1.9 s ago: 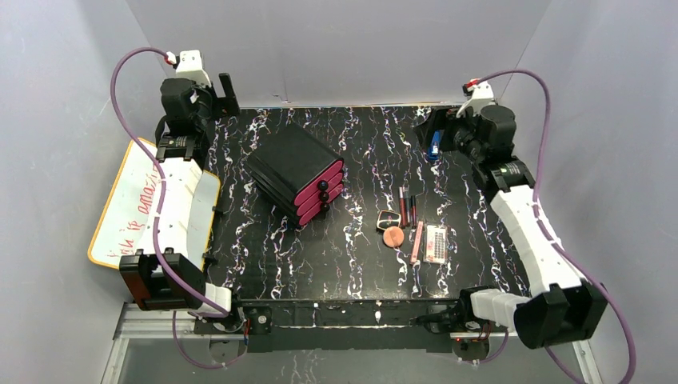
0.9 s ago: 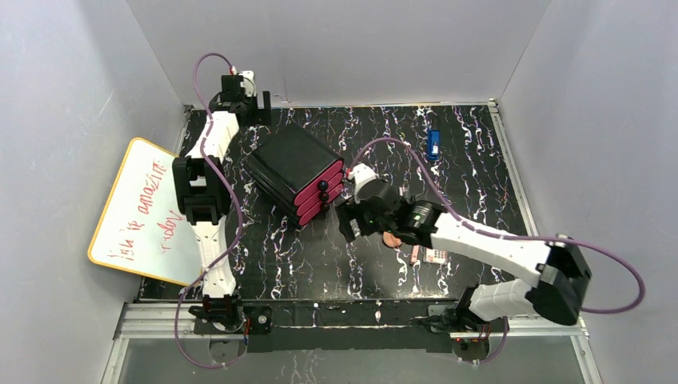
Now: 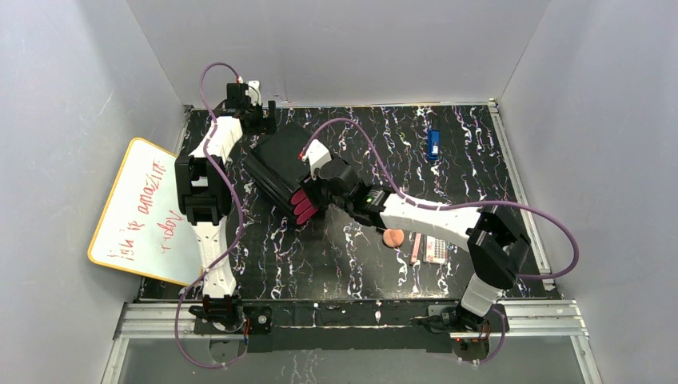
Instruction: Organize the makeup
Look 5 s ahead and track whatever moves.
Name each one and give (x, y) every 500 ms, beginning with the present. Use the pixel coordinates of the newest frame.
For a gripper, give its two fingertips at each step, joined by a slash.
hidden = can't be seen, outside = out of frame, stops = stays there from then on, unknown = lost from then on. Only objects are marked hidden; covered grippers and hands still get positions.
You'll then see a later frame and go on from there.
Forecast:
pink drawer with black knob: (297, 164) (297, 164) (300, 167) (313, 177) (323, 185) stops
round peach powder puff: (393, 237) (393, 237) (393, 237) (393, 237) (393, 237) (393, 237) (393, 237) (393, 237) (387, 218) (380, 196) (356, 180)
right gripper: (312, 203)/(324, 204) (320, 197)/(326, 196) (325, 197)/(330, 195) (339, 207)/(345, 205) (352, 222)/(362, 218) (378, 220)/(394, 219) (391, 239)/(408, 236) (390, 244)/(402, 241) (388, 226)/(398, 224) (385, 204)/(394, 205) (361, 188)/(370, 190)

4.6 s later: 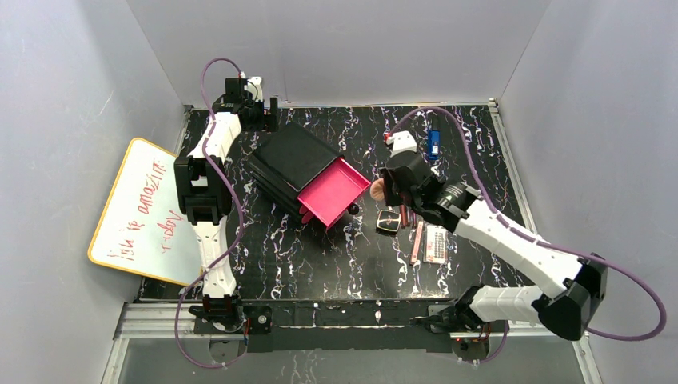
round peach powder puff: (378, 190) (347, 176) (331, 178) (331, 183) (331, 184) (332, 185) stops
right gripper: (385, 198)/(393, 199) (351, 185)/(361, 186) (336, 184)/(346, 182) (361, 185)/(377, 184) (378, 219)/(396, 224) (372, 226)/(387, 234) (365, 222)/(379, 233) (366, 223)/(378, 232) (367, 224)/(378, 232) (389, 214)/(402, 223) (363, 197)/(380, 203)

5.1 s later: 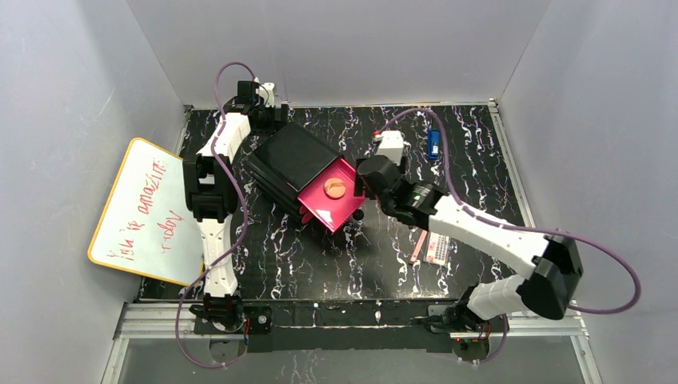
pink drawer with black knob: (326, 188) (326, 188) (327, 188) (327, 189) (328, 189) (329, 190) (329, 191) (326, 188) (309, 173) (299, 162) (299, 162)
black square compact: hidden hidden hidden hidden hidden (338, 212) (339, 212) (336, 210) (321, 196) hidden hidden
right gripper: (358, 194)/(375, 199) (331, 203)/(349, 201) (324, 210)/(341, 204) (325, 218)/(342, 210) (339, 219)/(358, 209) (360, 228)/(377, 216) (365, 251)/(380, 240) (348, 241)/(363, 231) (335, 227)/(349, 216) (316, 212)/(329, 202) (328, 218)/(341, 208)

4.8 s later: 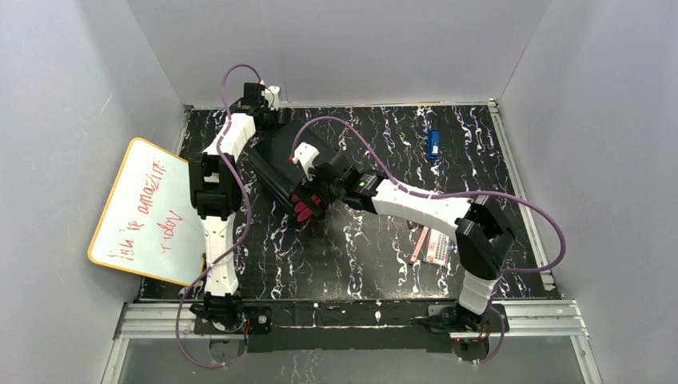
pink drawer with black knob: (300, 173) (301, 173) (302, 174) (302, 174) (303, 176) (310, 185) (322, 198) (328, 205) stops
right gripper: (317, 213)/(329, 203) (345, 225)/(359, 216) (333, 218)/(346, 214) (326, 213)/(336, 211) (328, 211)/(335, 209) (338, 219)/(345, 216) (351, 233)/(359, 230) (362, 237)/(375, 234) (375, 225)/(389, 234) (407, 231)/(420, 245) (409, 237)/(425, 250)

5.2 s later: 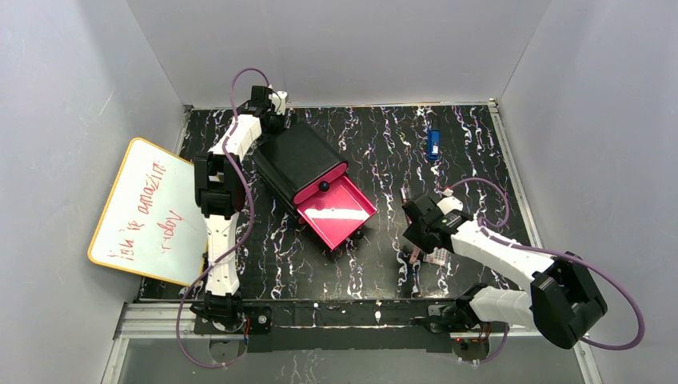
slim peach makeup stick: (420, 244) (420, 244) (420, 244) (417, 243) (415, 233) (398, 210) hidden (329, 214) (329, 218) (326, 222) (325, 224)
right gripper: (407, 238)/(424, 250) (410, 239)/(426, 251) (411, 244)/(426, 254) (411, 245)/(421, 251) (409, 232)/(419, 239) (375, 210)/(384, 215) (330, 209)/(338, 210) (326, 217)/(334, 215) (325, 221)/(334, 218) (327, 223)/(339, 219) (356, 216)/(372, 212)

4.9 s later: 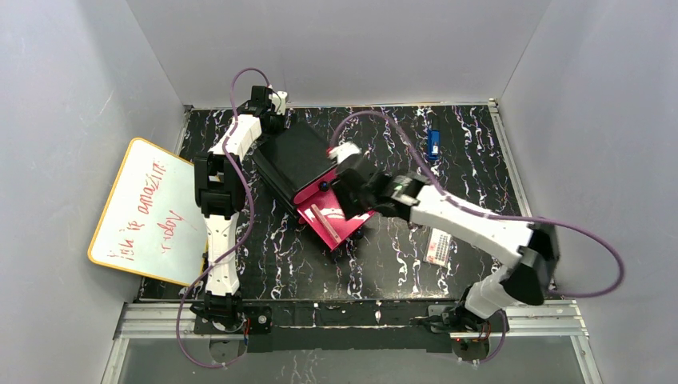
right gripper: (345, 216)/(361, 211) (405, 215)/(423, 218) (417, 238)/(439, 250) (423, 244)/(447, 261) (428, 233)/(452, 251) (425, 238)/(451, 257) (426, 240)/(453, 257) (427, 234)/(455, 250) (425, 231)/(453, 246) (420, 234)/(448, 248) (416, 237)/(445, 251)

